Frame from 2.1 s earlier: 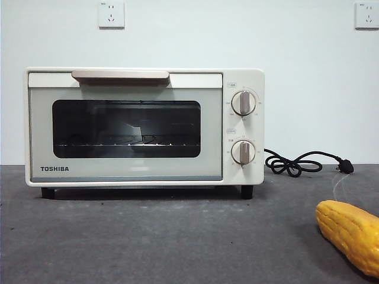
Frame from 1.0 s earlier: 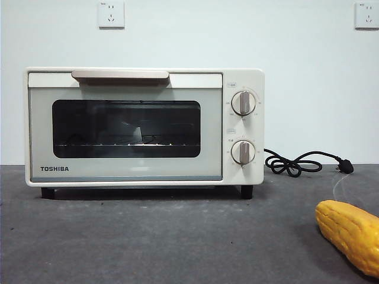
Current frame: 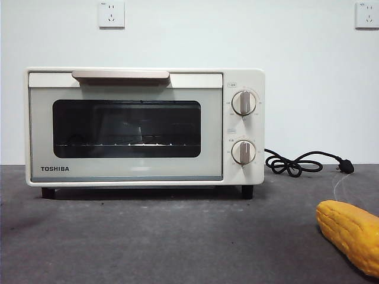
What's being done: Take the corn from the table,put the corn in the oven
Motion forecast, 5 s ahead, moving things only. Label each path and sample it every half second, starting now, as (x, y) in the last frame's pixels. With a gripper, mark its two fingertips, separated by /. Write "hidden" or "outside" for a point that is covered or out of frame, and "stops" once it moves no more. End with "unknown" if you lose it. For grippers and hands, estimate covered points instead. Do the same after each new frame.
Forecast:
yellow corn cob: (357, 237) (357, 237) (357, 237) (357, 237) (357, 237) (354, 236) (325, 134) hidden hidden hidden hidden
oven door with glass window: (126, 127) (126, 127) (126, 127) (126, 127) (126, 127) (126, 127) (126, 127) (126, 127) (125, 126) (123, 126) (120, 143)
left gripper: outside (20, 41)/(23, 37) outside outside (88, 4)/(92, 1) (88, 5)/(92, 1) (103, 21)/(107, 16) (118, 51)/(122, 47) (118, 69)/(122, 65) (115, 73)/(119, 69) (99, 111)/(104, 107)
right gripper: outside outside outside (331, 92)/(378, 88) (310, 196)/(378, 192) (336, 225)/(374, 218) (303, 128)/(342, 119) outside outside outside outside

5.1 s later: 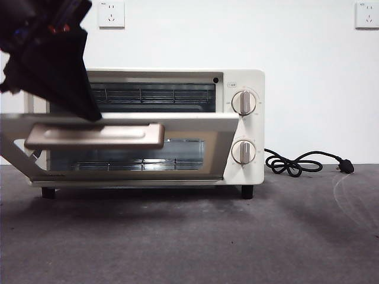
yellow corn cob: hidden hidden hidden (92, 65) (105, 106) (121, 120) (140, 133) (143, 138) stops
oven door with glass window: (120, 147) (118, 191) stops
left gripper: (95, 121)/(100, 117) (97, 43)/(102, 38) outside outside outside outside outside outside outside outside outside
right gripper: outside outside outside (86, 69)/(106, 58) (102, 114)/(115, 99) (119, 127)/(130, 113) (126, 138)/(143, 125) (120, 141)/(143, 128) (69, 144)/(105, 129) (24, 110)/(72, 75) outside

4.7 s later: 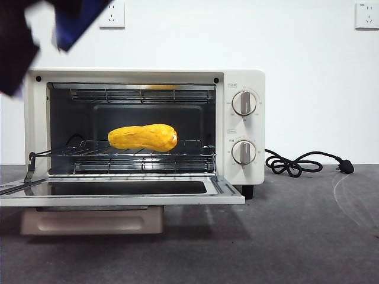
yellow corn cob: (143, 138) (143, 138) (143, 138) (143, 138) (143, 138) (144, 137) (147, 127) (149, 131) stops
oven door with glass window: (118, 192) (118, 192) (118, 192) (118, 192) (119, 192) (119, 190) (121, 152) (125, 134) (126, 127) stops
left gripper: outside outside outside outside outside outside outside (21, 92)/(25, 88) (26, 90)/(29, 86) (27, 89)/(30, 86) (20, 74)/(23, 71)

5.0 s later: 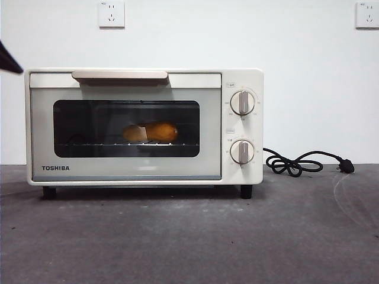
left gripper: (20, 73)/(23, 70) (7, 2)/(11, 0) outside outside outside outside outside outside outside outside outside
right gripper: outside outside (293, 7)/(299, 9) (287, 5)/(294, 8) (283, 3)/(289, 6) stops

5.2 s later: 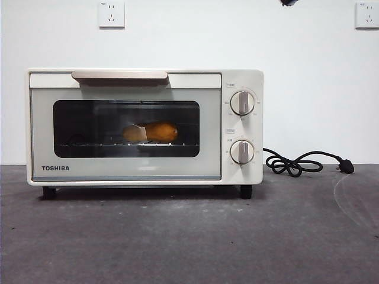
right gripper: (282, 3)/(289, 6) (283, 3)/(289, 6) (291, 8)/(297, 12) outside outside outside outside outside outside outside outside

